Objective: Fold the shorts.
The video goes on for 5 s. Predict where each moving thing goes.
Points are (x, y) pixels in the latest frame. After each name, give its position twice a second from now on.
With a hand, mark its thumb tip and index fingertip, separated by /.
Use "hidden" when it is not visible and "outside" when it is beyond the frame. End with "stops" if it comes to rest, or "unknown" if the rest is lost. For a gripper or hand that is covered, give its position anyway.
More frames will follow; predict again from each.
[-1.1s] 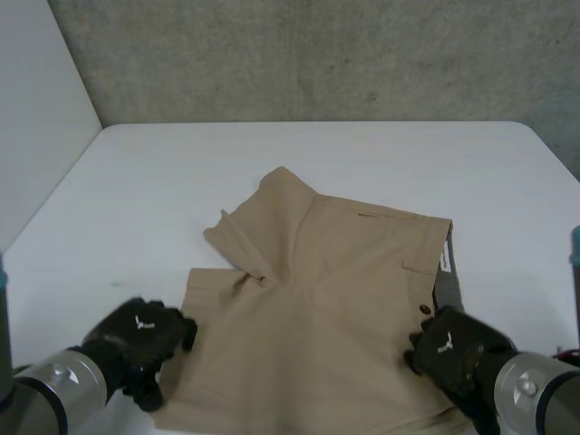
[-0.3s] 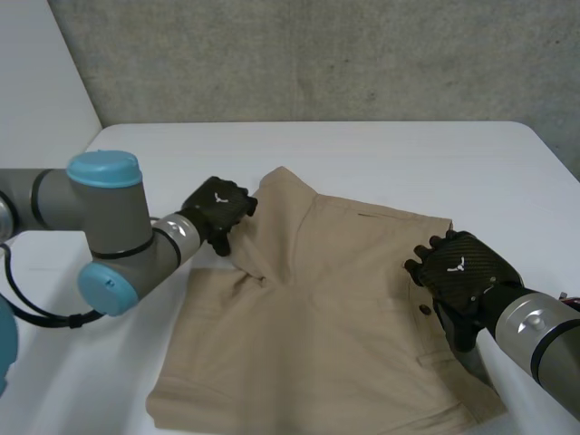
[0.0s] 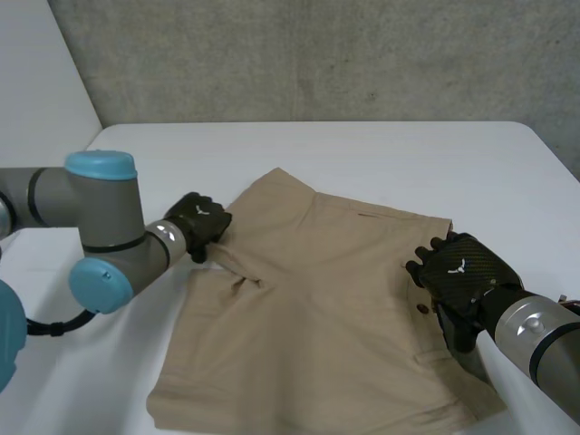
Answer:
tan shorts: (318, 318) (317, 318) (317, 318) (319, 316) (321, 312) (322, 300) (324, 284) (321, 287) (331, 270) (333, 256) (333, 256)
left black robot hand: (200, 259)/(221, 235) (182, 292)/(214, 241) (177, 359)/(212, 293) (178, 409)/(215, 333) (178, 420)/(215, 345) (166, 394)/(196, 337) (147, 346)/(167, 320) (156, 298)/(174, 272) (227, 214)/(246, 186) (246, 179)/(284, 116) (230, 245)/(256, 167)
right black robot hand: (464, 349)/(416, 282) (470, 388)/(411, 307) (479, 423)/(420, 349) (474, 405)/(441, 360) (466, 380)/(451, 355) (479, 352)/(467, 334) (502, 316)/(492, 300) (500, 291)/(487, 272) (450, 244)/(435, 224) (445, 216)/(427, 150) (463, 297)/(444, 236)

